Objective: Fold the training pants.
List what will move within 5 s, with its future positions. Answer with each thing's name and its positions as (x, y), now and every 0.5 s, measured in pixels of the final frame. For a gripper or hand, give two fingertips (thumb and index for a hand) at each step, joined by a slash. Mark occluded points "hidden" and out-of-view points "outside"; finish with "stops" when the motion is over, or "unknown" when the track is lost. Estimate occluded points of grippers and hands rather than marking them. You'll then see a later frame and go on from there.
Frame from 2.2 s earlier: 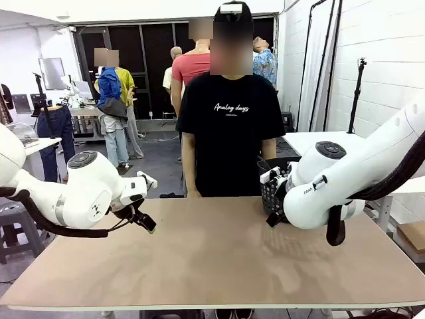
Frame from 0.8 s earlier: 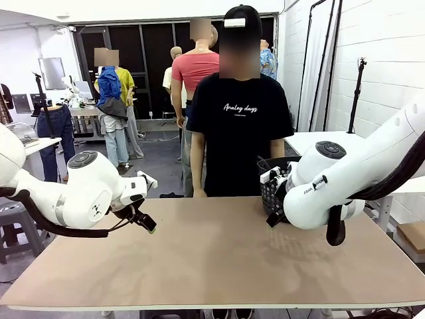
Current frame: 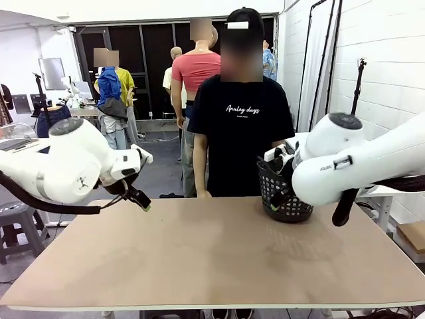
gray training pants: (290, 190) (290, 190) (290, 190) (290, 190) (290, 190) (290, 190) (289, 189) (288, 171) (255, 86) (229, 96) (207, 132)
hand on the left: (212, 201)/(207, 210) (211, 202)/(207, 211) (217, 199)/(212, 207) (250, 167)/(249, 173) (285, 152)/(285, 157) (294, 176)/(290, 184) (295, 177)/(292, 185) (294, 150)/(292, 162) (242, 90)/(252, 96) (218, 98)/(229, 102) (205, 123)/(212, 129)
robot's left gripper: (148, 210)/(129, 199) (142, 198)/(123, 186) (141, 191)/(121, 178) stops
robot's right gripper: (293, 196)/(274, 208) (301, 179)/(282, 191) (304, 171)/(284, 184) stops

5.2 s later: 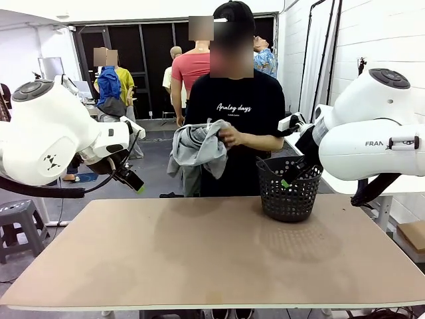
gray training pants: (199, 147) (201, 151) (202, 146) (201, 160) (202, 165) (204, 168) (207, 170) (209, 172) (209, 174) (211, 172) (215, 183)
hand on the left: (199, 134)/(206, 140) (196, 142)/(203, 149) (200, 154)/(208, 163) (202, 120)/(204, 131) (203, 127)/(205, 140) (203, 137)/(206, 149) (201, 131)/(204, 142) (198, 125)/(203, 135) (192, 125)/(195, 134) (186, 128)/(188, 138) (195, 156)/(194, 166)
hand on the right: (225, 125)/(218, 132) (214, 133)/(207, 139) (216, 124)/(205, 128) (213, 110)/(201, 119) (219, 130)/(214, 141) (225, 142)/(224, 154) (226, 132)/(223, 142) (226, 122)/(222, 130) (233, 133)/(229, 142) (234, 124)/(236, 132) (242, 157)/(236, 160)

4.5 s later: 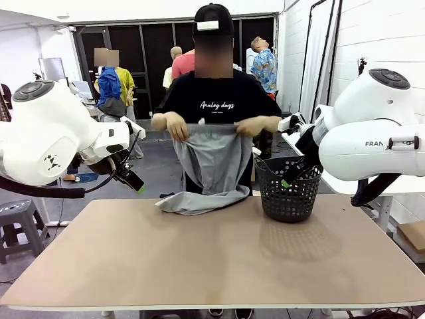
gray training pants: (211, 172) (215, 183) (218, 189) (219, 188) (211, 170) (207, 154) (206, 140) (207, 143) (210, 150) stops
hand on the left: (186, 128)/(188, 138) (195, 156)/(194, 166) (198, 155)/(197, 165) (193, 150)/(195, 159) (176, 119)/(178, 130) (178, 88)/(179, 98) (158, 59)/(157, 71) (161, 63)/(172, 59) (189, 70)/(194, 70) (197, 82)/(204, 83) (197, 81)/(204, 82)
hand on the right: (234, 124)/(236, 132) (242, 157)/(236, 160) (246, 154)/(241, 157) (248, 149)/(245, 155) (244, 110)/(241, 120) (246, 79)/(243, 89) (245, 51)/(247, 61) (230, 63)/(229, 70) (219, 75)/(214, 83) (222, 76)/(217, 83) (227, 83)/(223, 88)

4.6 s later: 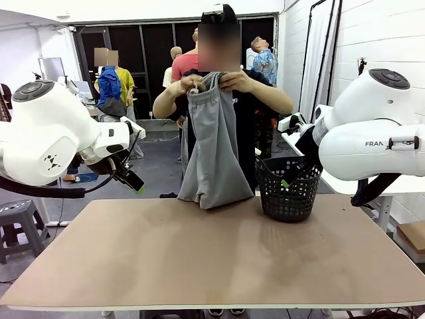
gray training pants: (213, 152) (211, 148) (208, 144) (206, 141) (204, 137) (204, 137) (206, 141) (205, 148) (203, 155) (203, 156) (205, 154)
hand on the left: (197, 85)/(205, 86) (197, 79)/(204, 81) (197, 74)/(202, 77) (199, 66)/(202, 72) (205, 56)/(205, 66) (207, 56)/(206, 67) (209, 69)/(208, 79) (206, 83)/(201, 93) (201, 99)/(184, 109) (203, 100)/(203, 111) (212, 100)/(212, 110)
hand on the right: (224, 76)/(218, 82) (228, 85)/(224, 90) (232, 93)/(229, 98) (235, 116)/(233, 121) (233, 169)/(231, 179) (230, 152)/(228, 163) (220, 88)/(217, 95) (218, 85)/(212, 92) (216, 98)/(209, 108) (218, 93)/(215, 100) (233, 86)/(237, 94)

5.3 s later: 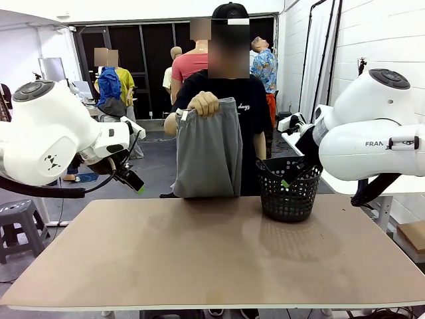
gray training pants: (208, 154) (212, 149) (216, 146) (218, 156) (218, 163) (218, 165) (219, 165) (219, 165) (219, 166) stops
hand on the left: (216, 101)/(217, 112) (228, 90)/(222, 104) (239, 83)/(225, 101) (247, 96)/(227, 116) (250, 107)/(229, 128) (250, 110)/(229, 131) (252, 113)/(230, 132) (254, 115)/(230, 133) (254, 116)/(231, 134) (255, 117)/(232, 136) (256, 119)/(232, 137)
robot's left gripper: (140, 191)/(120, 178) (140, 191)/(120, 178) (140, 191)/(120, 178) (140, 191)/(120, 178) (140, 191)/(120, 178) (134, 188)/(120, 167) (136, 182)/(128, 157) (136, 184)/(130, 159) (136, 191)/(132, 166) (143, 202)/(143, 177) (155, 200)/(157, 175)
robot's right gripper: (305, 171)/(285, 184) (305, 171)/(285, 184) (305, 171)/(285, 184) (305, 171)/(285, 184) (305, 171)/(285, 184) (303, 166)/(288, 184) (294, 156)/(288, 178) (292, 157)/(287, 180) (289, 160)/(285, 183) (282, 170)/(280, 193) (276, 166)/(274, 190)

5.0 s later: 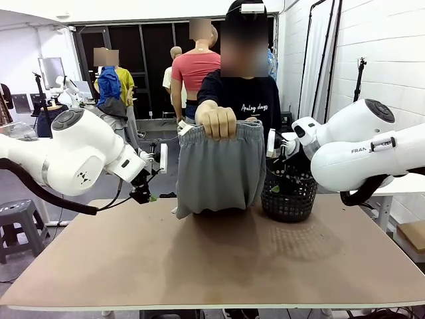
hand on the left: (256, 119)/(232, 137) (258, 118)/(234, 136) (260, 118)/(237, 136) (259, 117)/(237, 135) (258, 115)/(236, 133) (260, 114)/(238, 131) stops
robot's left gripper: (155, 200)/(157, 175) (166, 199)/(169, 174) (171, 198)/(172, 175) (181, 191)/(180, 170) (189, 185)/(185, 165) (196, 177)/(191, 158) (201, 166)/(194, 148) (204, 159)/(197, 143) (206, 162)/(199, 146) (212, 161)/(209, 148) (213, 155)/(212, 151)
robot's right gripper: (276, 166)/(274, 190) (273, 167)/(270, 189) (267, 163)/(264, 185) (264, 164)/(260, 185) (258, 160)/(254, 181) (255, 152)/(251, 173) (253, 149)/(252, 168) (252, 147)/(251, 166) (248, 145)/(246, 164) (245, 145)/(243, 159) (241, 150)/(241, 154)

